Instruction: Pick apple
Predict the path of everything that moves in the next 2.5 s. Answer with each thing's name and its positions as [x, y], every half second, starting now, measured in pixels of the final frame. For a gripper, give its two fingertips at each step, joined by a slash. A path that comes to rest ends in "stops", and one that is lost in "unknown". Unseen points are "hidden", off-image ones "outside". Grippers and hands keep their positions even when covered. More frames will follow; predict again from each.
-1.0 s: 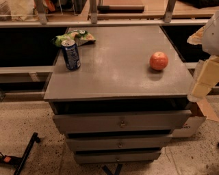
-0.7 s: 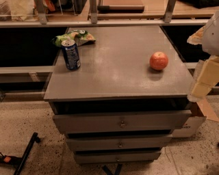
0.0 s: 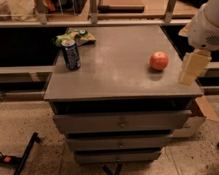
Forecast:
robot gripper: [183, 86]/[184, 69] [176, 80]/[177, 65] [171, 77]/[171, 62] [166, 75]/[166, 60] [162, 72]/[163, 59] [160, 70]/[161, 57]

